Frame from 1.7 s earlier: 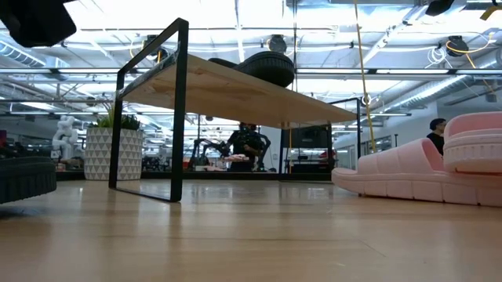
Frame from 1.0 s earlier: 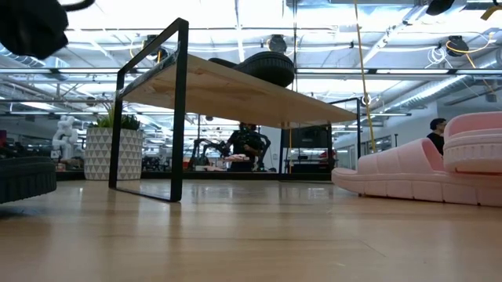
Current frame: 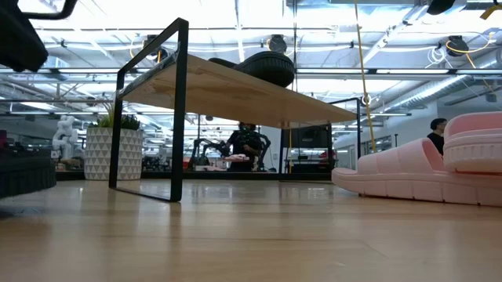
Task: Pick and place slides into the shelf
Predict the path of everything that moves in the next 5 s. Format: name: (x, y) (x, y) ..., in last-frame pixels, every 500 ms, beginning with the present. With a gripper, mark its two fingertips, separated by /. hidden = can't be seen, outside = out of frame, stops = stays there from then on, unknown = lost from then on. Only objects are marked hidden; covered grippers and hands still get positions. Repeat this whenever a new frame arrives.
black slide sandal: (4, 175) (3, 173) (1, 170) (0, 168) (7, 71) (8, 5) (20, 9) (43, 13) (62, 3) (116, 1) (184, 1)

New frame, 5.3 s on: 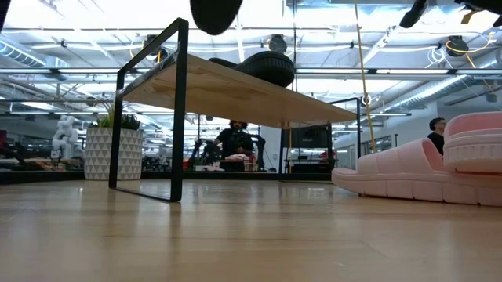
black slide sandal: (217, 2) (220, 10) (212, 19) (187, 17) (179, 25) (173, 31) (169, 45) (167, 45) (167, 46) (167, 49) (169, 53)
black slide sandal: (253, 71) (253, 71) (252, 71) (246, 75) (246, 75) (246, 75) (225, 78) (216, 79) stops
wooden shelf with black frame: (231, 103) (231, 103) (231, 104) (231, 107) (231, 107) (231, 107) (226, 110) (224, 111) stops
robot's left gripper: outside outside (196, 5)/(196, 5) outside (163, 24)/(163, 24) (158, 20)/(158, 20) (154, 39)/(154, 39) (153, 43)/(153, 43) (152, 43)/(152, 43) (151, 44)/(153, 43) (152, 51)/(159, 48)

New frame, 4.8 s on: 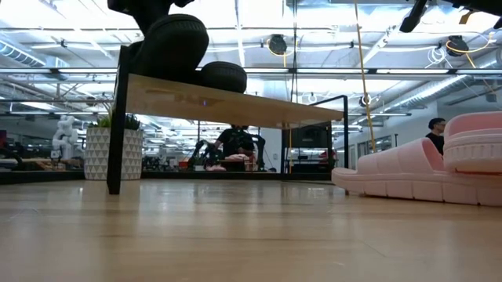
black slide sandal: (168, 49) (171, 58) (169, 59) (167, 60) (169, 55) (173, 46) (170, 51) (168, 56) (166, 58) (164, 60) (162, 62)
robot's left gripper: (150, 45)/(156, 43) (155, 59)/(161, 56) (155, 56)/(158, 55) (158, 56)/(159, 56) (167, 50)/(167, 50) (173, 48)/(173, 48) (174, 50)/(174, 50) (161, 60)/(161, 60) (159, 52)/(159, 52) (160, 45)/(160, 45) outside

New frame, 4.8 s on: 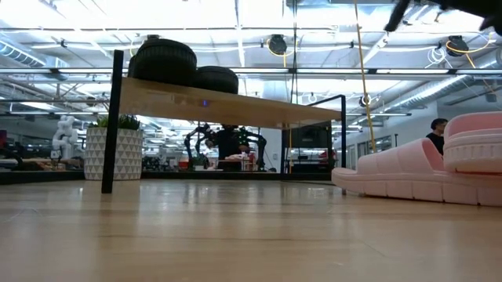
black slide sandal: (212, 81) (212, 81) (212, 81) (212, 81) (212, 81) (212, 81) (212, 81) (211, 81) (221, 83) (224, 83) (228, 78)
robot's left gripper: (184, 0)/(184, 0) outside outside outside stops
robot's right gripper: outside outside (225, 31)/(232, 38) (224, 64)/(234, 69) (227, 73)/(237, 77) (230, 80)/(239, 84) (217, 87)/(227, 92) (217, 88)/(226, 92) (221, 90)/(222, 90) (221, 87)/(222, 87) (233, 77)/(233, 77)

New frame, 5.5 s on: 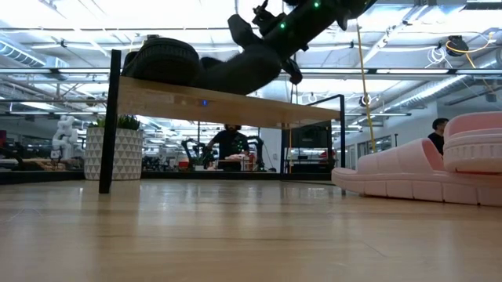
black slide sandal: (160, 62) (160, 62) (160, 62) (158, 62) (150, 61) (142, 60) stops
black slide sandal: (233, 73) (231, 74) (227, 74) (226, 75) (217, 75) (208, 76) (203, 76) stops
wooden shelf with black frame: (217, 113) (217, 113) (217, 113) (215, 113) (208, 112) (200, 112) stops
robot's right gripper: (237, 79)/(237, 79) (234, 84)/(234, 84) (231, 83)/(232, 83) (229, 87)/(230, 87) (223, 83)/(223, 83) (210, 79)/(213, 81) (206, 76)/(212, 82) (204, 72)/(212, 78) (201, 65)/(218, 80) (220, 14)/(233, 35) (372, 48)/(364, 72)

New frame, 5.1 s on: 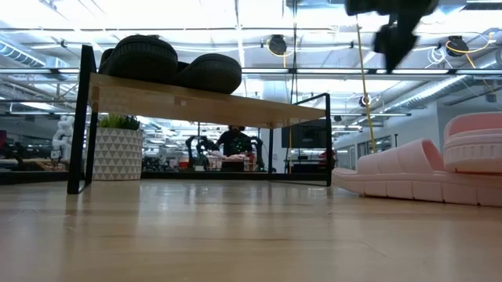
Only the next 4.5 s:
pink slide sandal: (424, 175) (424, 175) (424, 175) (424, 175) (424, 175) (424, 175) (421, 175) (418, 175) stops
pink slide sandal: (482, 143) (482, 143) (482, 143) (482, 143) (482, 143) (482, 143) (478, 145) (473, 146) (468, 146) (467, 146)
robot's right gripper: (398, 47)/(389, 73) outside/(488, 81) outside outside (491, 87)/outside (488, 121)/(489, 133) (498, 118)/(496, 135) (500, 135)/outside (500, 121)/(500, 156) outside

